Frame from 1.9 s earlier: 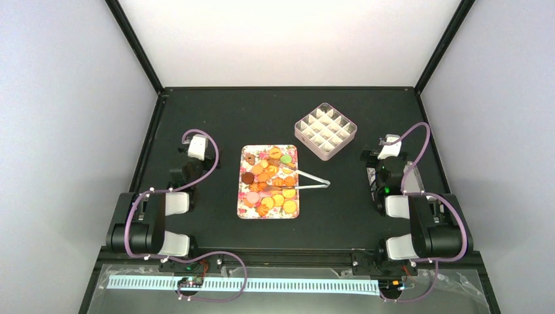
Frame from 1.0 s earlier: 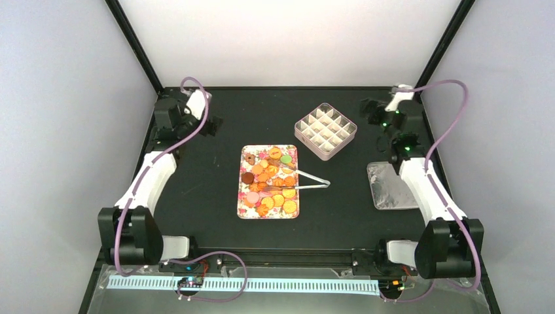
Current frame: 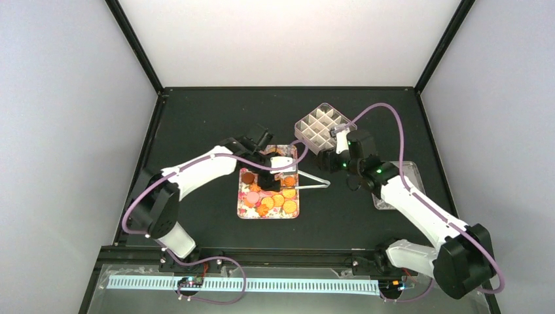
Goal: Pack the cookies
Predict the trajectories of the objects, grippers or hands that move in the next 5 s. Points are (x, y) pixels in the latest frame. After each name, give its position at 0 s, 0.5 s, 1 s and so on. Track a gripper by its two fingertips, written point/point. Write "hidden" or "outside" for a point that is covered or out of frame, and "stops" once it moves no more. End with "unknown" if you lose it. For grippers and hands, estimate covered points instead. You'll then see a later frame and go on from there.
white-handled metal tongs: (295, 178) (295, 178) (295, 178) (296, 179) (292, 164) (281, 147) (266, 136) (257, 128) (258, 129) (258, 129) (262, 130)
tin box with white dividers: (325, 131) (325, 131) (325, 131) (325, 131) (325, 131) (325, 131) (324, 135) (329, 149) (326, 168) (322, 186) (316, 192)
robot's left gripper: (286, 171)/(285, 188) (291, 178)/(291, 188) (290, 184)/(290, 187) (288, 188)/(288, 188) (288, 177)/(288, 177) (279, 160)/(279, 160) (257, 144)/(258, 144) (251, 137)/(251, 138) (250, 138)/(251, 138) (252, 139)/(253, 139) (256, 139)/(256, 140)
robot's right gripper: (312, 154)/(331, 147) (330, 141)/(349, 140) (330, 144)/(347, 143) (336, 137)/(354, 139) (338, 136)/(352, 139) (338, 130)/(348, 133) (342, 135)/(345, 136) (353, 143)/(353, 143) (349, 168)/(350, 168) (343, 178)/(344, 178) (333, 186)/(340, 185)

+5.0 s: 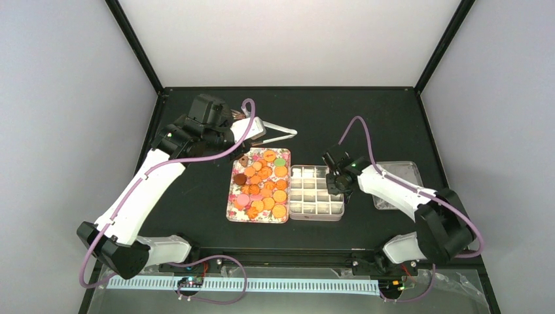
white-handled metal tongs: (263, 130) (271, 128) (277, 122) (283, 117) (287, 113) (286, 112) (285, 107) (284, 106) (285, 110) (284, 113) (284, 116)
robot's left gripper: (256, 139)/(256, 140) (262, 131)/(262, 131) (269, 108)/(269, 108) (268, 112)/(268, 112) (266, 109)/(266, 109) (266, 109)/(266, 109) (266, 108)/(266, 108) (266, 109)/(266, 109) (266, 113)/(266, 113) (266, 116)/(266, 116) (265, 120)/(265, 120)
robot's right gripper: (332, 186)/(340, 185) (305, 147)/(329, 143) (300, 144)/(314, 129) (303, 113)/(309, 98) (297, 109)/(299, 97) (297, 108)/(297, 98) (296, 101)/(296, 95) (295, 98)/(294, 92) (292, 95)/(291, 89) (290, 100)/(290, 93) (291, 102)/(291, 95)

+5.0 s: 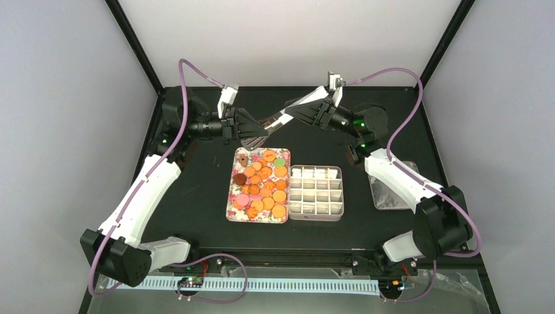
white-handled metal tongs: (284, 116) (286, 119) (288, 128) (282, 141) (262, 150) (246, 159) (246, 163) (247, 165) (253, 163) (255, 160) (258, 155)
robot's left gripper: (265, 120)/(265, 121) (265, 122)/(265, 123) (252, 112)/(256, 124) (221, 129)/(232, 137) (220, 120)/(233, 125) (230, 129)/(242, 135) (243, 137)/(254, 145) (243, 139)/(255, 149) (221, 140)/(235, 151) (202, 147)/(216, 158) (199, 148)/(214, 157)
robot's right gripper: (292, 102)/(291, 96) (294, 103)/(293, 96) (295, 110)/(297, 104) (271, 130)/(275, 124) (230, 149)/(234, 141) (233, 150)/(239, 142) (237, 156)/(247, 144) (240, 160)/(249, 147) (245, 161)/(252, 151) (248, 164)/(254, 155) (251, 149)/(257, 141)

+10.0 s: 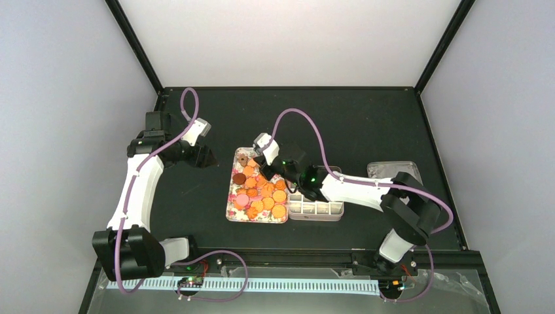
white-handled metal tongs: (258, 159) (259, 159) (259, 157) (260, 160) (264, 154) (276, 152) (294, 153) (297, 154) (289, 147) (273, 144) (255, 145)
orange cookie: hidden hidden hidden hidden (267, 165) (277, 167) (294, 169) (297, 171) (297, 173) hidden hidden
robot's right gripper: (250, 155)/(254, 150) (252, 154)/(256, 150) (250, 153)/(257, 146) (251, 157)/(257, 150) (254, 154)/(259, 148) (276, 132)/(283, 127) (291, 144)/(298, 139) (290, 146)/(300, 139) (285, 139)/(292, 134) (253, 130)/(259, 124) (239, 132)/(246, 126)

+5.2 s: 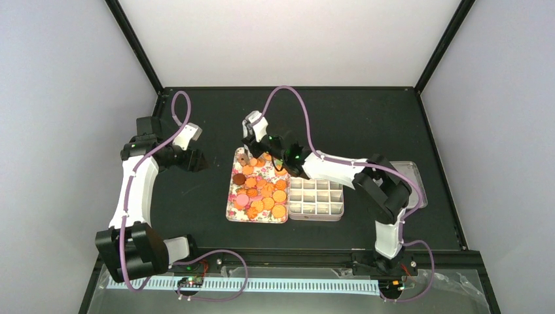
white-handled metal tongs: (246, 145) (247, 143) (247, 142) (240, 151) (244, 154) (249, 153) (259, 147) (299, 140) (308, 150) (305, 146) (300, 139)
orange cookie: (248, 171) (248, 171) (247, 172) (248, 172) (251, 172) (254, 171) (262, 164) (298, 159) (308, 171) stops
robot's right gripper: (240, 135)/(247, 129) (241, 134)/(246, 130) (241, 130)/(245, 127) (234, 143)/(242, 136) (238, 143)/(245, 137) (243, 143)/(249, 138) (251, 138)/(257, 133) (299, 131)/(306, 128) (302, 139)/(310, 134) (301, 140)/(310, 134) (277, 121)/(286, 115)

